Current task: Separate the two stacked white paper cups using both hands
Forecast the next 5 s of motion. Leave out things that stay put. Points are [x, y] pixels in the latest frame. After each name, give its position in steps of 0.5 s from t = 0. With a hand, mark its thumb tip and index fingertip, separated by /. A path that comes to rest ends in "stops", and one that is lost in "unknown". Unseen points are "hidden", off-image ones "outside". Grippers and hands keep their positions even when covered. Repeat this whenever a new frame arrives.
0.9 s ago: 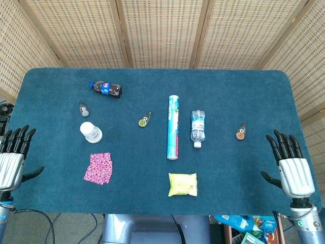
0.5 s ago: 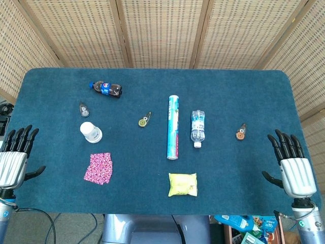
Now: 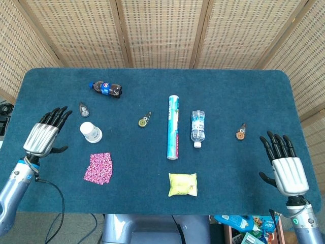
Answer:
white paper cup: [91, 132] [91, 132] [92, 131] [99, 127] [124, 123] [163, 128] [178, 131] [181, 133] [183, 135] [183, 136] [184, 137]
white paper cup: [92, 133] [92, 133] [93, 132] [100, 128] [127, 124] [166, 129] [181, 132] [184, 134] [185, 136] [186, 137] [187, 138]
left robot hand: [68, 147]/[72, 111] [83, 139]/[88, 114] [90, 135]/[93, 116] [95, 132]/[94, 115] [117, 128]/[115, 109] [156, 131]/[156, 114] [171, 134]/[171, 118] [175, 136]/[174, 120] [176, 138]/[174, 121] [177, 140]/[176, 123] [178, 141]/[177, 124]
right robot hand: [259, 173]/[261, 137] [264, 170]/[267, 134] [266, 168]/[270, 132] [265, 169]/[268, 132] [257, 158]/[254, 125] [231, 147]/[221, 127] [205, 145]/[192, 132] [195, 145]/[182, 133] [194, 145]/[181, 134] [194, 146]/[181, 136] [193, 147]/[180, 138]

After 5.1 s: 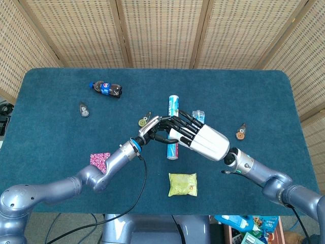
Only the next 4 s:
white paper cup: [184, 137] [184, 137] [175, 131] [156, 119] [123, 114] [106, 124] [106, 129] stops
white paper cup: [187, 138] [188, 138] [194, 139] [206, 140] [219, 141] [235, 141] [238, 141] [227, 145] [226, 150]
left robot hand: [178, 141]/[177, 124] [178, 141]/[176, 124] [168, 136]/[168, 119] [149, 124]/[148, 107] [117, 119]/[114, 102] [101, 129]/[102, 112] [97, 135]/[105, 105] [91, 134]/[94, 99] [74, 137]/[72, 99]
right robot hand: [192, 147]/[180, 138] [194, 148]/[182, 139] [201, 148]/[190, 138] [214, 147]/[204, 136] [225, 146]/[217, 135] [229, 144]/[215, 133] [230, 143]/[213, 131] [236, 145]/[215, 125] [254, 152]/[243, 123]

